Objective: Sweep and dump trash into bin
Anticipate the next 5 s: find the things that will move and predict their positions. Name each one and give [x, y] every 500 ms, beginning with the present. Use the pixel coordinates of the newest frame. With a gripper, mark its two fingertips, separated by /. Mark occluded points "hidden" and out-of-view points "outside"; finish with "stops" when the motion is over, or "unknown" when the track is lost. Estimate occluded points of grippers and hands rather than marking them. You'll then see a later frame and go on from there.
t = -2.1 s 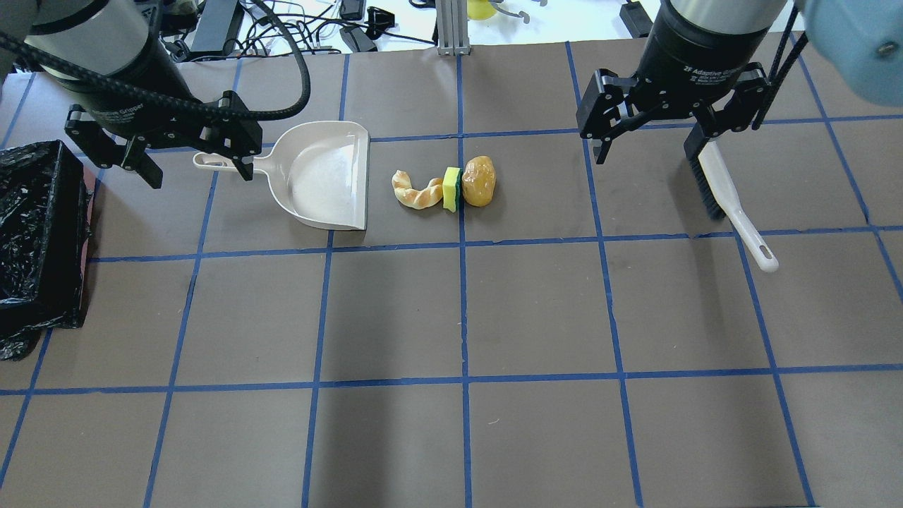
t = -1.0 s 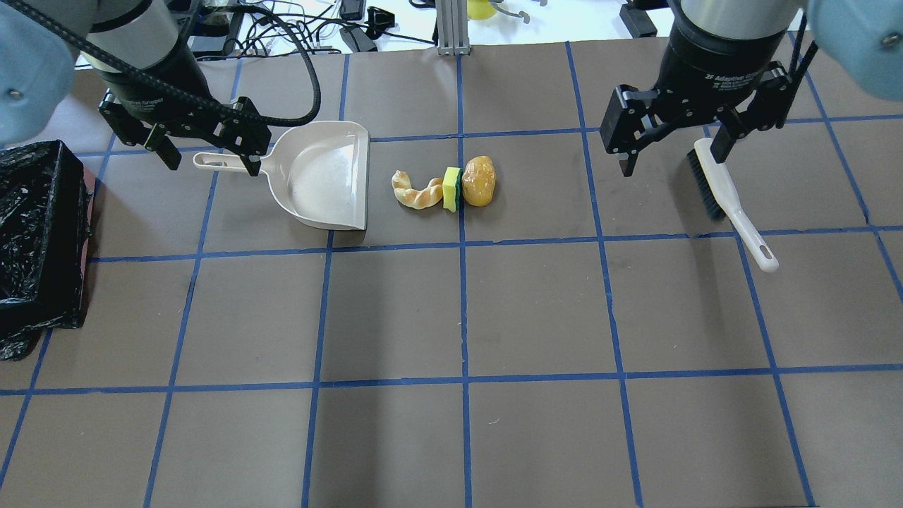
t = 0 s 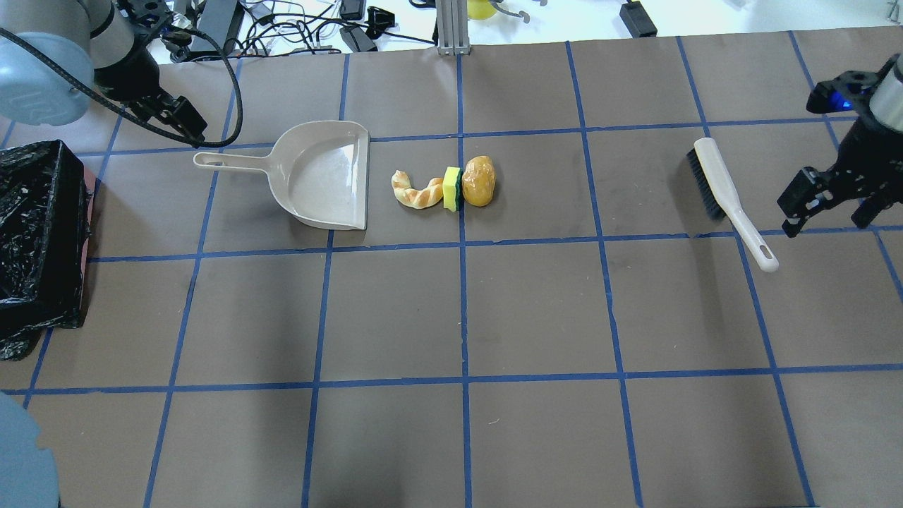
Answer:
beige dustpan: [305, 174] [305, 174] [305, 174] [305, 174] [305, 174] [305, 174] [305, 174] [305, 157] [304, 152] [302, 154] [308, 159]
white brush with black bristles: [727, 198] [727, 198] [727, 198] [727, 198] [725, 194] [722, 185] [691, 167] [626, 169] [581, 179] [547, 188] [546, 186]
robot's left gripper: [152, 122]/[199, 146] [177, 125]/[205, 157] [200, 133]/[215, 168] [230, 133]/[243, 170] [227, 138]/[237, 175] [219, 145]/[228, 181] [215, 155]/[222, 188] [219, 170]/[222, 183] [219, 155]/[222, 169] [214, 154]/[214, 168] [232, 153]/[230, 167]
robot's right gripper: [787, 234]/[852, 226] [765, 262]/[817, 251] [748, 261]/[798, 253] [740, 261]/[787, 254] [747, 262]/[779, 257] [755, 256]/[770, 254] [721, 227]/[737, 222] [632, 229]/[649, 227] [564, 240]/[580, 240] [549, 247]/[565, 247] [551, 248]/[567, 247]

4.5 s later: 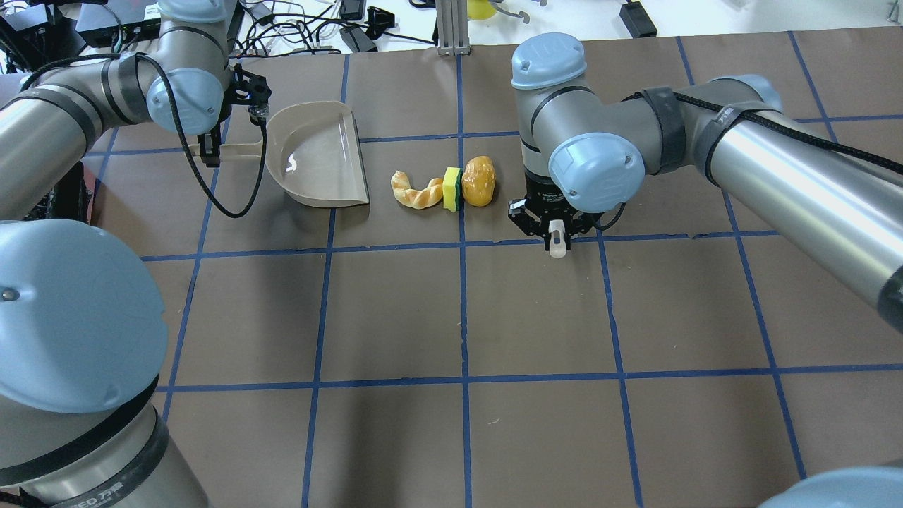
beige dustpan: [302, 154] [308, 159] [314, 165] stops
white brush with black bristles: [547, 188] [546, 186] [544, 184] [533, 187] [512, 195] [490, 192] [465, 189] [439, 188] [404, 188] [388, 189] [372, 190]
croissant: [416, 192] [416, 192] [416, 192] [416, 192] [416, 192] [416, 192] [405, 194] [385, 197] [365, 206] hidden hidden
yellow and green sponge: [451, 189] [451, 189] [451, 189] [451, 189] [451, 189] [451, 189] [437, 183] [422, 179] hidden hidden hidden
robot's left gripper: [214, 154]/[214, 168] [232, 153]/[230, 167] stops
robot's right gripper: [549, 247]/[565, 247] [551, 248]/[567, 247] [547, 244]/[563, 244] [537, 245]/[553, 245] [511, 257]/[527, 258] [486, 253]/[501, 255] [456, 247]/[471, 251] [426, 241]/[440, 244] [395, 245]/[410, 249] [374, 248]/[388, 253] [353, 248]/[367, 253]

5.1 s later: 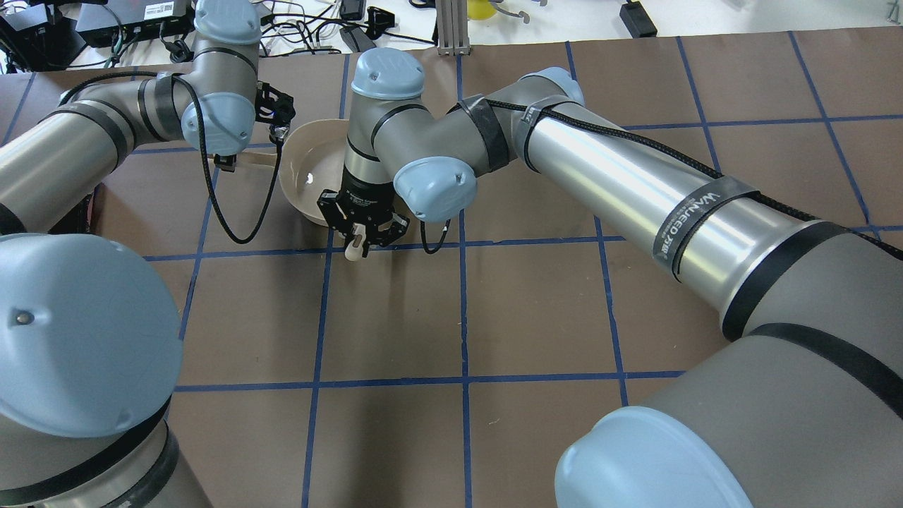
white brush with black bristles: [370, 190] [356, 190] [344, 190] [381, 174] [435, 156] [442, 161] [424, 169] [374, 184] [338, 194] [316, 192] [334, 182]
croissant: hidden hidden [357, 199] hidden [356, 199] [356, 199] [355, 199] hidden hidden [337, 193] [334, 192]
robot's right gripper: [350, 248]/[364, 253] [322, 246]/[337, 253] [308, 246]/[323, 253] [355, 235]/[371, 240] [423, 217]/[439, 218] [447, 223]/[461, 223] [421, 230]/[436, 230] [362, 248]/[377, 250] [318, 254]/[334, 257] [287, 250]/[303, 256] [295, 244]/[312, 251]

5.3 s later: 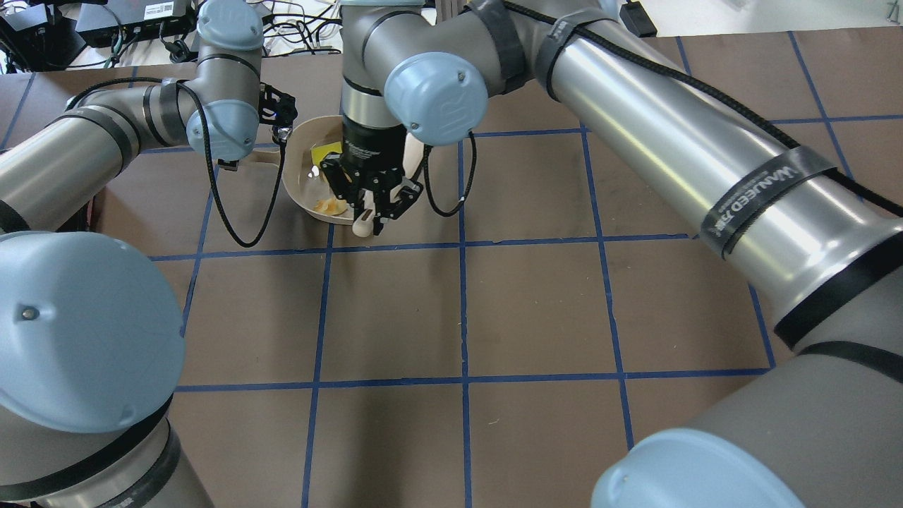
beige dustpan: [313, 169] [313, 169] [313, 169] [320, 163] [318, 155] [290, 147] [213, 146] [97, 149] [17, 166] [3, 161] hidden
white brush with black bristles: [388, 162] [517, 140] [640, 136] [709, 150] [725, 169] [737, 180] [743, 184] [740, 186] [739, 187] [735, 191] [736, 196]
croissant: [333, 192] [333, 192] [333, 192] [341, 187] [340, 179] [312, 174] [234, 174] [115, 180] [14, 189] hidden hidden
yellow and green sponge: [327, 157] [327, 157] [328, 156] [334, 150] [333, 142] [304, 135] [231, 133] [119, 133] [16, 145] hidden hidden
golden potato: hidden [360, 133] [360, 132] [366, 126] [365, 117] [339, 109] [269, 106] [163, 107] [55, 122] [9, 137] hidden
robot's left gripper: [234, 157]/[231, 172] [230, 156]/[228, 171] [231, 156]/[229, 170] [237, 153]/[236, 167] [236, 146]/[235, 161] [202, 138]/[200, 154] [134, 134]/[130, 150] [2, 124]/outside outside outside outside
robot's right gripper: [358, 226]/[374, 232] [494, 206]/[510, 210] [638, 193]/[656, 195] [727, 208]/[744, 207] [740, 228]/[757, 227] [755, 241]/[771, 240] [760, 244]/[776, 245] [758, 246]/[774, 246] [757, 246]/[773, 246] [756, 245]/[772, 245] [746, 241]/[788, 241]

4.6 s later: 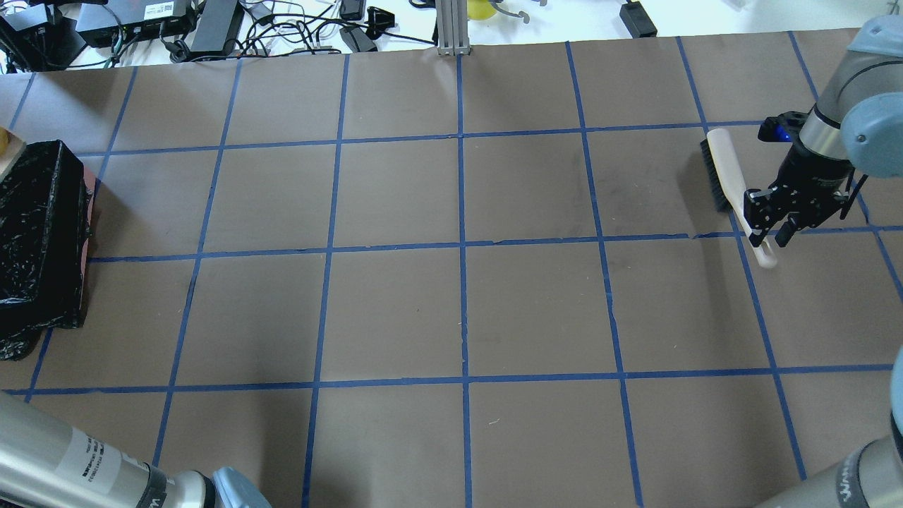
beige dustpan: [1, 158] hidden hidden hidden hidden hidden hidden hidden hidden [6, 186] [79, 180]
golden potato: [0, 141] hidden hidden hidden [6, 214] [30, 232] stops
robot's right gripper: [755, 245]/[775, 245] [747, 239]/[790, 239] [762, 225]/[810, 223] [811, 167]/[882, 164] [788, 122]/[876, 120] [703, 143]/[791, 138] [687, 157]/[772, 152] [687, 149]/[773, 143] stops

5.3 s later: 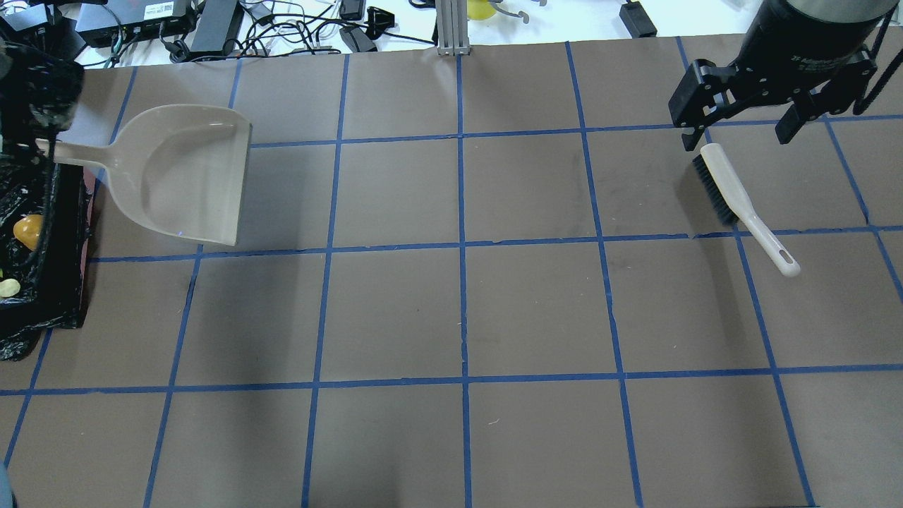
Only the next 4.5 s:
beige dustpan: [164, 171] [234, 171] [277, 167] [284, 170] [290, 174] [297, 178] stops
robot's left gripper: [48, 149]/[42, 168] [136, 157]/[133, 174] [188, 150]/[185, 166] [214, 153]/[211, 169] [217, 156]/[214, 172] [218, 146]/[213, 174] [203, 117]/[200, 163] [200, 118]/[199, 166] [203, 142]/[209, 189] [242, 164]/[272, 200]
robot's right gripper: [689, 144]/[775, 138] [687, 144]/[773, 139] [687, 144]/[773, 139] [688, 145]/[774, 138] [688, 145]/[774, 138] [689, 144]/[775, 137] [689, 144]/[775, 137] [694, 144]/[781, 137] [697, 136]/[785, 129] [698, 123]/[784, 116]

